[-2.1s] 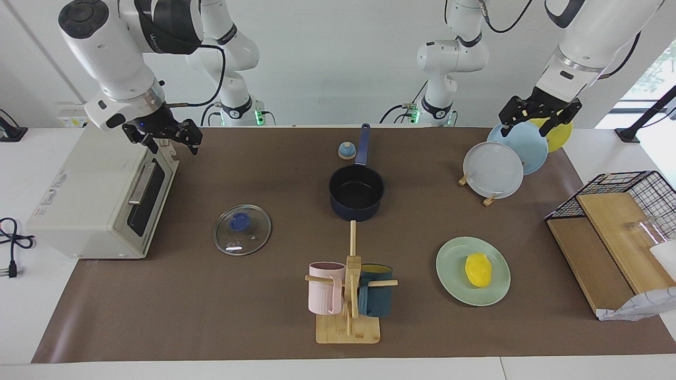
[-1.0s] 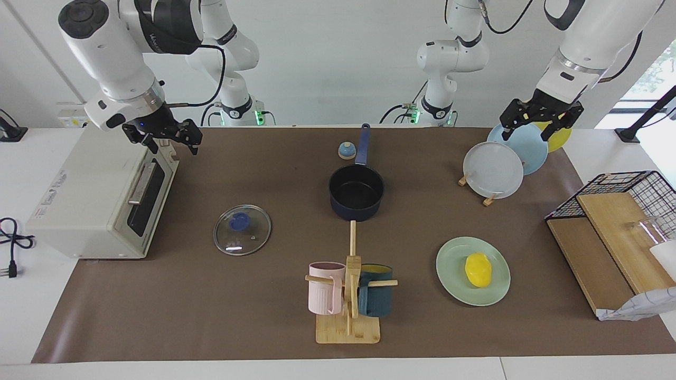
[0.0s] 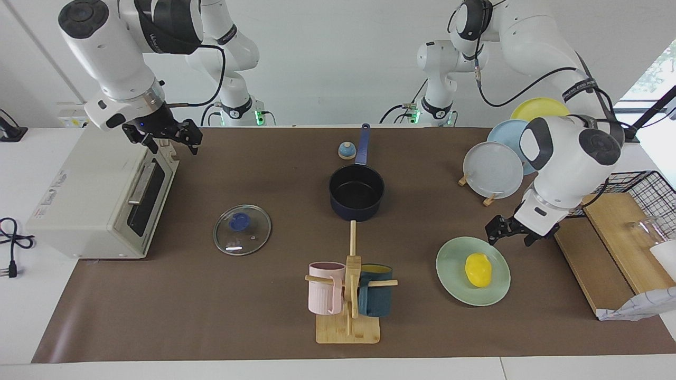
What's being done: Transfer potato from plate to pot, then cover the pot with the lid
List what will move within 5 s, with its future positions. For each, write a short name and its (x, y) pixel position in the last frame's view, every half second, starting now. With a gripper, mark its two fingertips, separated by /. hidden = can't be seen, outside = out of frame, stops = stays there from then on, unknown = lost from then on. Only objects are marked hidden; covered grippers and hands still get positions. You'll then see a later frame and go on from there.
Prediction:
yellow potato: (477, 269) (477, 269) (477, 269) (478, 271) (481, 274) (484, 268) (486, 237) (443, 196) (388, 177) (365, 179) (358, 182)
robot's left gripper: (493, 243)/(526, 243) (474, 262)/(506, 266) (469, 265)/(501, 270) (468, 267)/(500, 273) (471, 270)/(494, 274) (473, 269)/(495, 273) (477, 234)/(500, 237) (430, 191)/(454, 191) (369, 174)/(391, 175) (353, 180)/(373, 181) (347, 181)/(367, 182)

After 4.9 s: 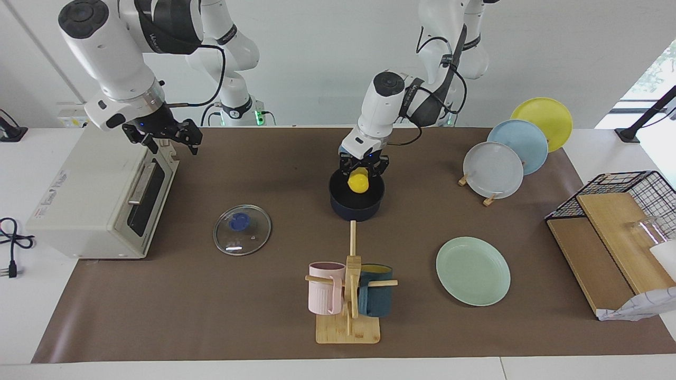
yellow potato: (358, 180) (356, 187) (355, 189) (355, 189) (355, 189) (350, 195) stops
robot's left gripper: (348, 180)/(367, 180) (345, 188)/(365, 189) (343, 188)/(362, 189) (343, 188)/(361, 189) (344, 189)/(364, 190) (374, 186)/(405, 186) (430, 166)/(463, 166) (469, 157)/(504, 159) (492, 158)/(527, 160) (495, 144)/(530, 147) (496, 137)/(531, 139)
robot's right gripper: (158, 151)/(194, 152) (158, 151)/(194, 152) (157, 151)/(194, 152) (164, 159)/(201, 157) (200, 192)/(234, 187) (214, 212)/(245, 206) (216, 228)/(247, 221) (218, 230)/(248, 223) (221, 229)/(251, 221) stops

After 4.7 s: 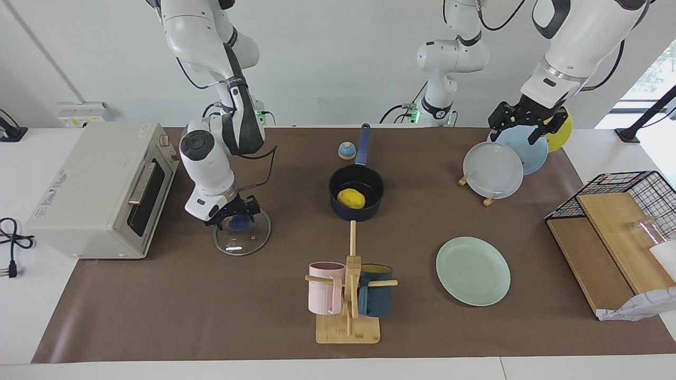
glass lid with blue knob: (242, 230) (240, 231) (244, 229) (291, 209) (333, 191) (353, 183) stops
robot's left gripper: (495, 139)/(531, 141) (501, 129)/(537, 131) (508, 128)/(545, 129) (509, 135)/(546, 136) stops
robot's right gripper: (222, 228)/(252, 221) (226, 227)/(250, 221) (230, 227)/(250, 221) (276, 203)/(298, 198) (330, 179)/(352, 177) (345, 175)/(365, 173) (343, 178)/(363, 176) stops

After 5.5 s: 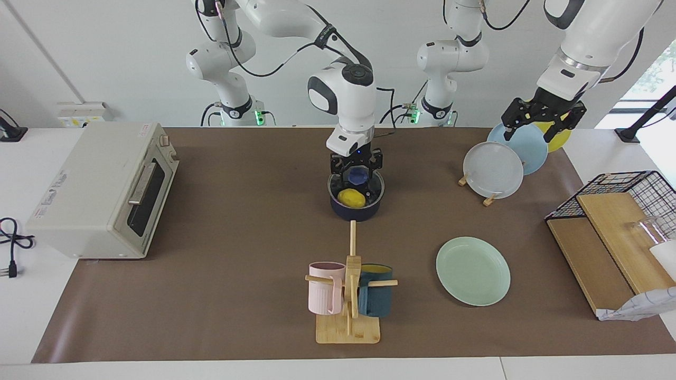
robot's right gripper: (343, 181)/(369, 178) (337, 179)/(367, 177) (283, 173)/(317, 171) (201, 153)/(239, 150) (182, 153)/(220, 149) (173, 143)/(211, 140) (164, 146)/(202, 145) (156, 147)/(194, 146) stops

